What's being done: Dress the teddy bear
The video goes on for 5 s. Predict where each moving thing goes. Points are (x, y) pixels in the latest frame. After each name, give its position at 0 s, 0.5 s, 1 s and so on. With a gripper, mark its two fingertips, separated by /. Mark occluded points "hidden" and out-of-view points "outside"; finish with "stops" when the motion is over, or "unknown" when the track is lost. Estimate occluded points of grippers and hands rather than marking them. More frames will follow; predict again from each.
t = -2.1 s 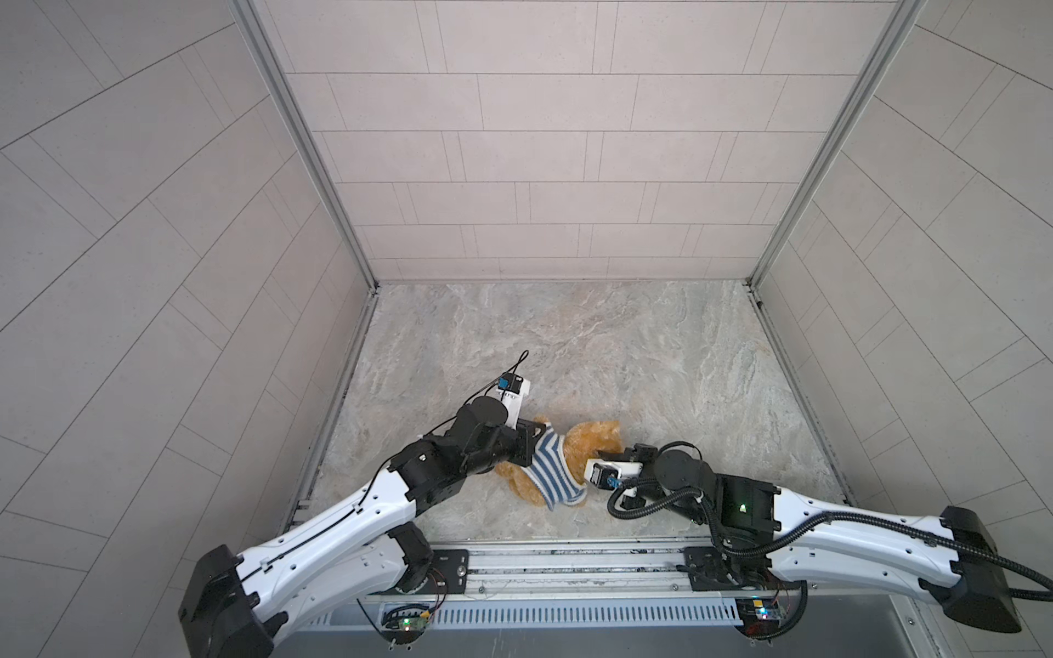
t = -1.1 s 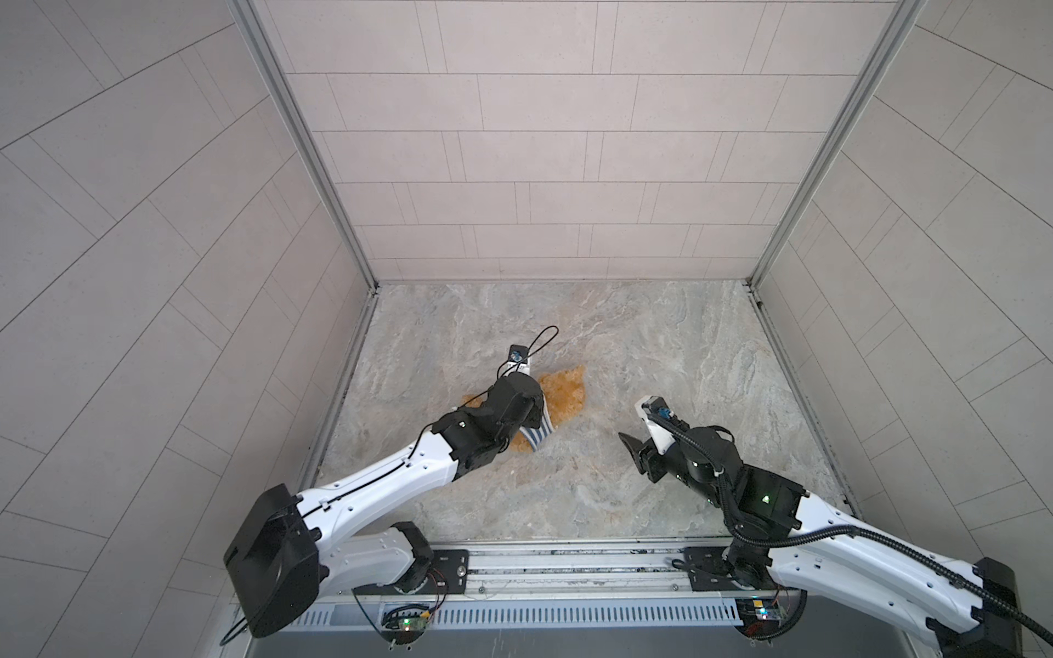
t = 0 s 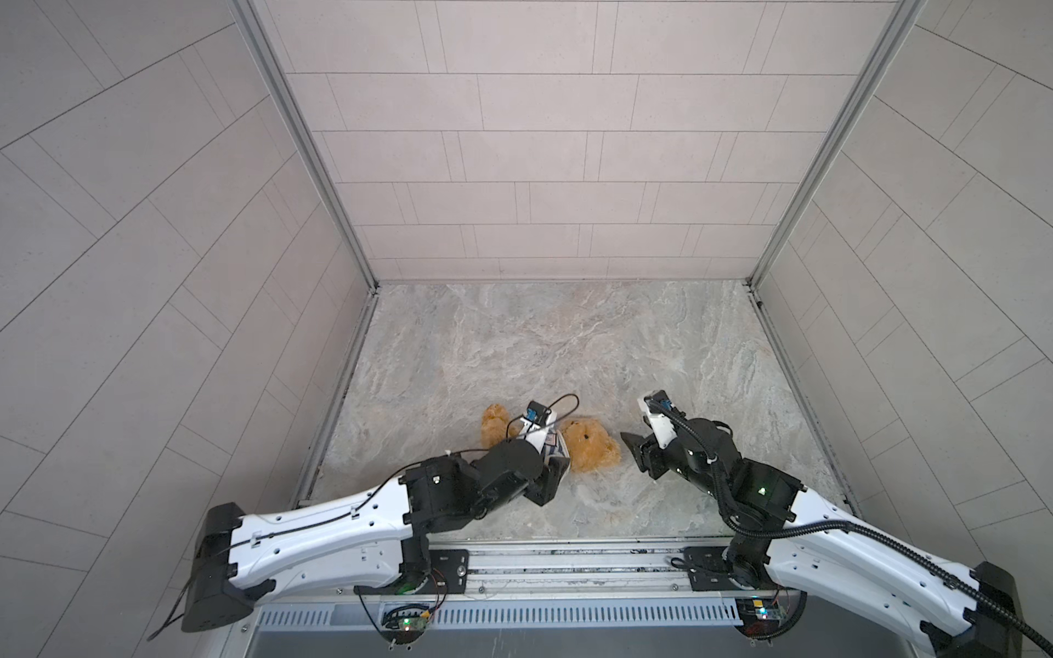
brown teddy bear: (551, 446) (557, 452) (557, 457) (562, 463) (565, 466) (566, 467) (566, 467) (565, 466) (571, 452) stops
blue and white striped sweater: (548, 449) (549, 456) (552, 460) (558, 467) (562, 469) (563, 470) (563, 470) (562, 470) (568, 457) stops
left gripper: (536, 447)/(568, 461) (542, 437)/(549, 445) (544, 461)/(552, 471) (549, 473)/(558, 480) (552, 476)/(562, 483) (553, 477)/(563, 484) (553, 477)/(563, 484) (551, 477)/(560, 485) (540, 464)/(548, 470) (541, 464)/(550, 470) (545, 456)/(551, 462)
right gripper: (620, 433)/(648, 418) (622, 432)/(650, 418) (619, 434)/(647, 419) (613, 433)/(638, 419) (612, 436)/(637, 423) (609, 443)/(633, 430) (606, 448)/(629, 437) (604, 447)/(625, 440) (610, 433)/(619, 428) stops

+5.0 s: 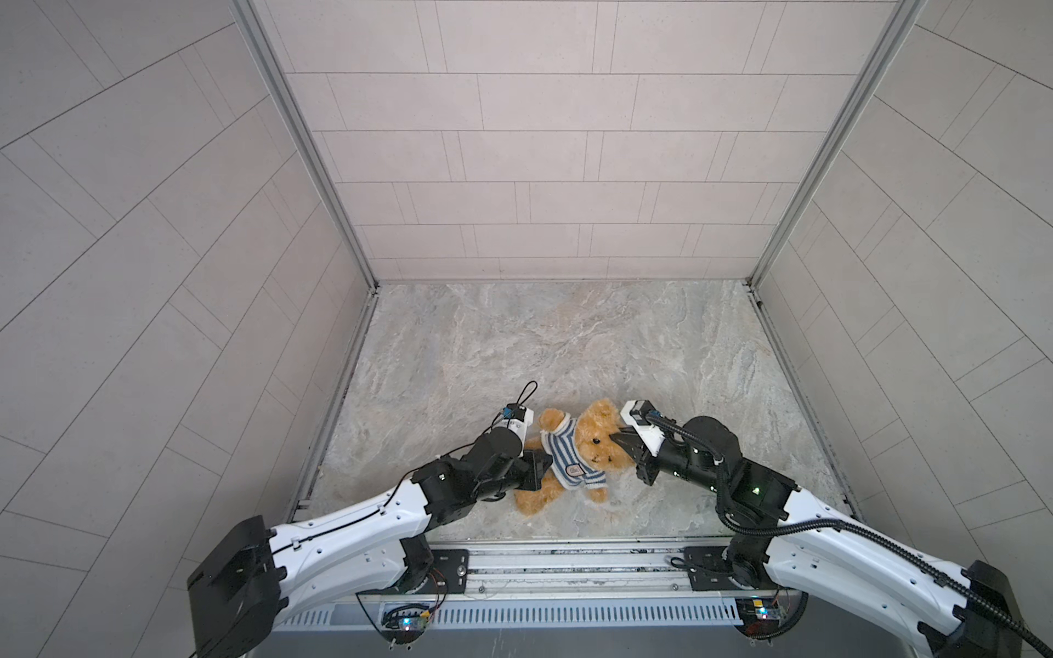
left gripper: (545, 456)/(551, 462) (536, 461)/(543, 467) (538, 458)/(544, 464) (537, 449)/(543, 456) (534, 444)/(541, 451) (532, 440)/(538, 447) (545, 451)/(552, 457) (563, 466)/(571, 472) (561, 463)/(570, 469) (557, 462)/(565, 470) (547, 448)/(554, 454)

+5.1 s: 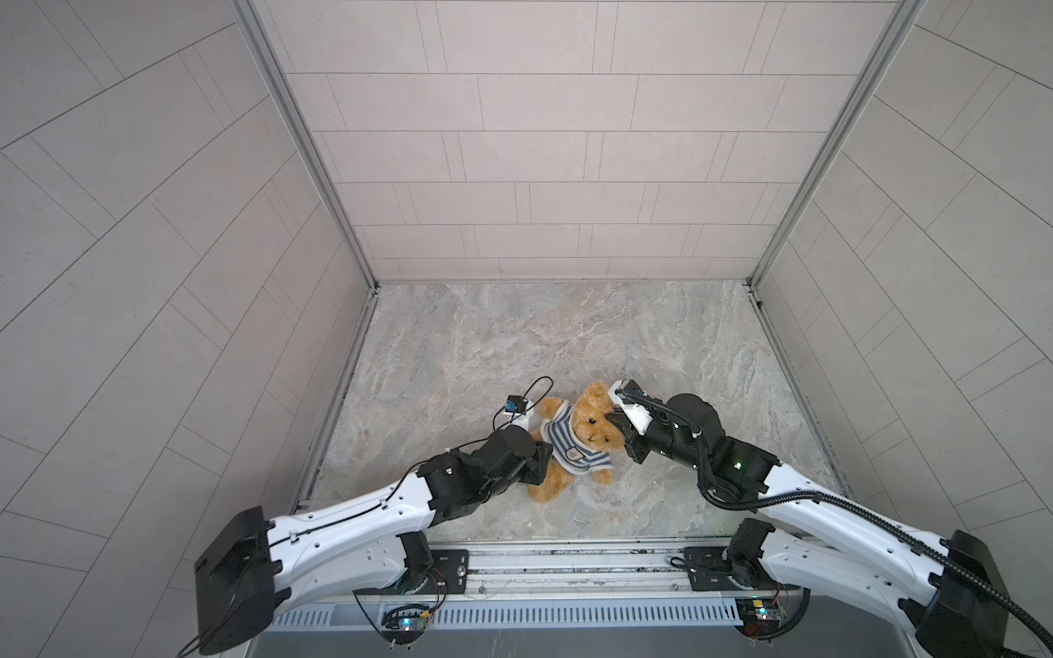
brown teddy bear: (574, 439) (562, 432) (550, 426) (548, 423) (548, 422) (536, 412) stops
blue and white striped sweater: (573, 443) (563, 435) (553, 428) (550, 424) (551, 423) (539, 411) stops
left gripper: (545, 444)/(551, 451) (527, 439)/(534, 448) (510, 434)/(517, 445) (511, 441)/(518, 452) (512, 444)/(520, 456) (507, 439)/(514, 450) (472, 421)/(495, 425) (435, 403)/(475, 400) (403, 388)/(457, 379) (396, 386)/(448, 375) (389, 384)/(440, 370)
right gripper: (604, 415)/(614, 410) (584, 397)/(594, 390) (565, 379)/(575, 371) (550, 370)/(561, 362) (557, 368)/(572, 360) (598, 371)/(628, 361) (638, 384)/(673, 377) (676, 394)/(716, 392) (705, 401)/(749, 403) (701, 391)/(744, 393) (696, 382)/(739, 383)

